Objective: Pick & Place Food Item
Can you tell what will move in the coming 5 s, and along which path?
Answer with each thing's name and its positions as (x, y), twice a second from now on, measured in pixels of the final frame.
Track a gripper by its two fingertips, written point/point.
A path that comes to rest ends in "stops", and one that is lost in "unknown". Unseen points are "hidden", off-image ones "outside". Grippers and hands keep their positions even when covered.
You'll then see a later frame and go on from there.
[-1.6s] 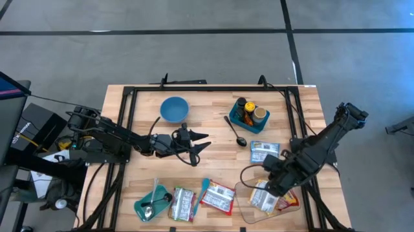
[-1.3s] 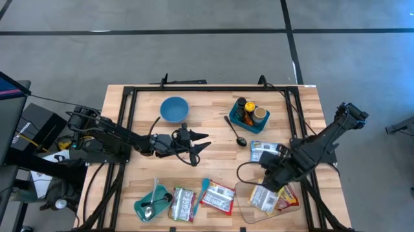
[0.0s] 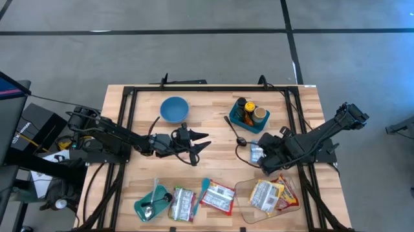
robot's left gripper: (209, 135)/(211, 142) (209, 141)/(211, 148) (193, 162)/(192, 169) (197, 174)/(195, 180) (194, 184)/(192, 190) (196, 186)/(194, 192) (196, 188)/(194, 194) (197, 192)/(194, 197) (195, 193)/(192, 199) (194, 194)/(192, 198) (194, 195)/(194, 195)

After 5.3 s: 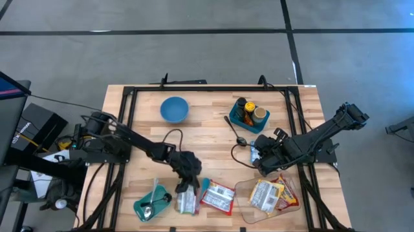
green and pink snack packet: (187, 200) (194, 185) (201, 171) (208, 156) (214, 146) (217, 146) stops
robot's left gripper: (199, 187)/(199, 187) (204, 161)/(204, 161) (206, 158)/(206, 158) (209, 149)/(209, 149) (212, 139)/(212, 139) stops
robot's right gripper: (259, 147)/(262, 145) (259, 147)/(261, 144) (259, 146)/(261, 143) (250, 148)/(252, 145) (240, 148)/(242, 145) (236, 148)/(238, 145) (232, 152)/(236, 145) (229, 154)/(233, 147) stops

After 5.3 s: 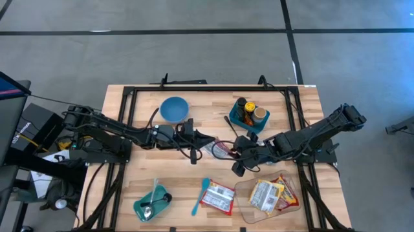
green and pink snack packet: (219, 148) (219, 148) (234, 159) (235, 162) (240, 168) (249, 180) (259, 191) (259, 195) (256, 195) (251, 196) (256, 197)
robot's right gripper: (229, 154)/(230, 150) (229, 152)/(230, 152) (231, 152)/(231, 152) (234, 157)/(234, 157) (237, 161)/(237, 161) (251, 179)/(251, 179) (262, 190)/(262, 190) (261, 195)/(261, 195) (257, 195)/(257, 195) (253, 196)/(253, 196) (261, 200)/(261, 200)

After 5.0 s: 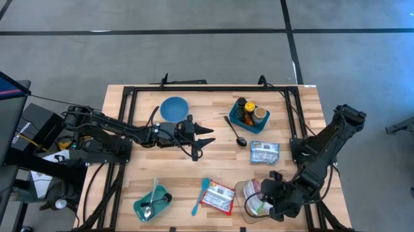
robot's right gripper: (261, 200)/(261, 200) (268, 198)/(268, 198) (268, 201)/(269, 198) (269, 201)/(271, 196) (270, 202)/(274, 194) (275, 205)/(278, 198) (284, 191)/(286, 188) (274, 188)/(275, 187) (267, 194)/(267, 194) (267, 200)/(267, 200) (268, 193)/(268, 193)

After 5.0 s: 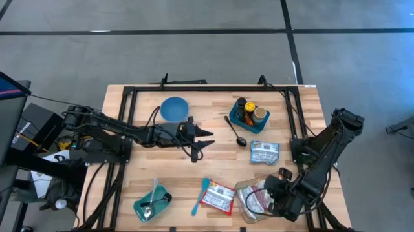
robot's left gripper: (214, 135)/(215, 141) (213, 156)/(213, 163) (212, 166)/(211, 172) (212, 171)/(211, 177) (213, 178)/(211, 184) (212, 180)/(210, 186) (214, 177)/(210, 186) (214, 179)/(211, 188) (212, 180)/(209, 187) (212, 181)/(211, 184) (212, 180)/(212, 180)
robot's right gripper: (268, 193)/(268, 193) (264, 177)/(264, 177) (259, 162)/(259, 162) (253, 148)/(253, 148) (247, 146)/(247, 146) stops

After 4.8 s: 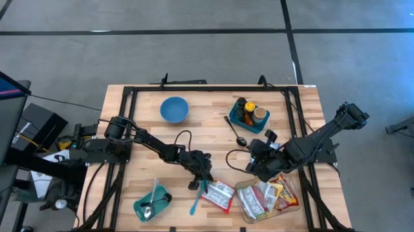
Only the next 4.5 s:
red and white snack packet: (218, 195) (219, 191) (220, 188) (220, 180) (219, 171) (219, 171) (218, 171) (218, 172) (216, 172) (214, 173)
robot's left gripper: (212, 180)/(212, 181) (213, 180)/(213, 180) (214, 178)/(214, 178) (216, 173)/(216, 173) (215, 167)/(215, 167) (216, 166)/(216, 166) (215, 168)/(215, 168) stops
robot's right gripper: (247, 147)/(247, 147) (247, 147)/(247, 147) (247, 147)/(247, 147) (247, 147)/(247, 147) (246, 143)/(246, 143) (247, 129)/(247, 129) (247, 132)/(247, 132) (231, 138)/(231, 138) (228, 138)/(228, 138) (229, 153)/(229, 153)

